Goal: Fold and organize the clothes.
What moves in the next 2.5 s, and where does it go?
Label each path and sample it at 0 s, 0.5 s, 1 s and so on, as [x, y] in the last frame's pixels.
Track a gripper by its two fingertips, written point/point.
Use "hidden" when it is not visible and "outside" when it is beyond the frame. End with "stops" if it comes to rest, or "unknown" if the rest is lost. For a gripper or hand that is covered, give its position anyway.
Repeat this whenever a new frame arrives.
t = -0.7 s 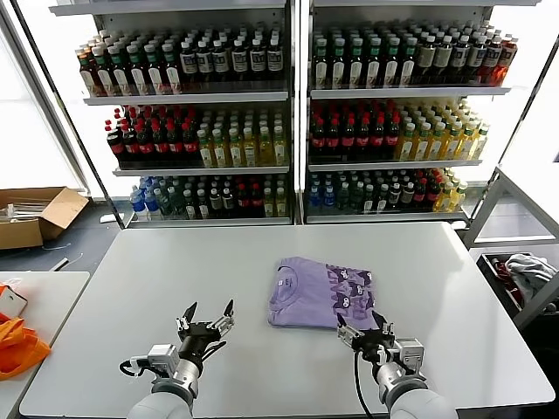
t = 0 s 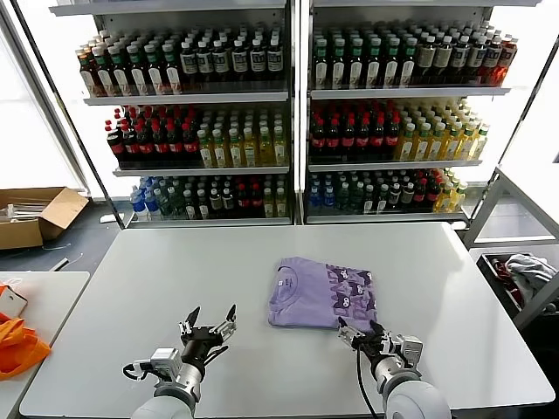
robot's left gripper: [201, 306]/[235, 304] [202, 307]/[237, 305] [196, 291]/[232, 289] [190, 285]/[227, 285] [185, 283]/[223, 284] [182, 284]/[220, 286]
robot's right gripper: [369, 326]/[337, 323] [380, 322]/[346, 317] [443, 308]/[401, 307] [466, 301]/[421, 299] [467, 299]/[423, 298] [459, 300]/[416, 300]

